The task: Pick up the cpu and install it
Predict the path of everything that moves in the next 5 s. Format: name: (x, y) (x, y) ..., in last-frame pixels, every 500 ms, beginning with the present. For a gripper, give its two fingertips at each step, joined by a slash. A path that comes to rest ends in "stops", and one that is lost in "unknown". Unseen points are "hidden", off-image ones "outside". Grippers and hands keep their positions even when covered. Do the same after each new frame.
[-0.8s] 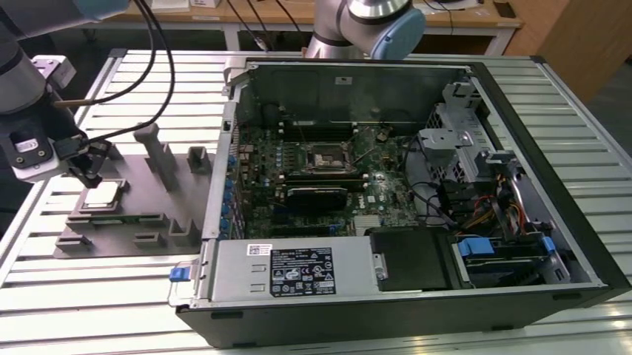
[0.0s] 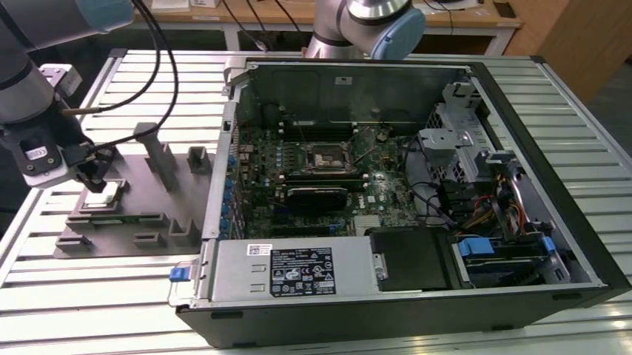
gripper: (102, 188)/(101, 188) (104, 191)/(103, 191) (104, 191)/(104, 191) (104, 191)/(103, 191) (111, 191)/(97, 191) (116, 191)/(91, 191) (120, 191)/(86, 190) stops

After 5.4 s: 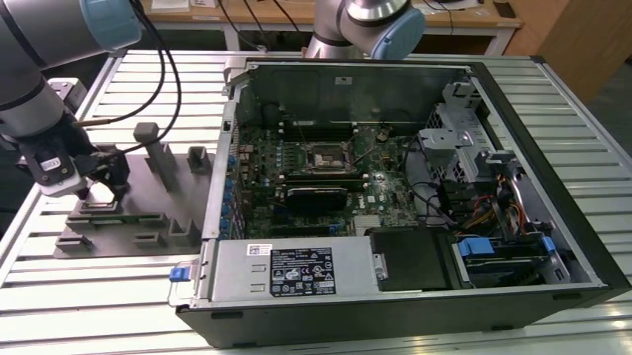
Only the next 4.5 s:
silver square CPU: (102, 193) (102, 193) (102, 193) (102, 193) (102, 193) (102, 193) (101, 192) (99, 189) (97, 186) (93, 182)
gripper: (122, 194)/(89, 194) (122, 194)/(89, 194) (123, 194)/(90, 194) (123, 194)/(90, 194) (120, 194)/(93, 195) (120, 194)/(93, 195) (119, 193)/(92, 194) (118, 191)/(91, 192) (115, 188)/(88, 188) (113, 185)/(85, 185)

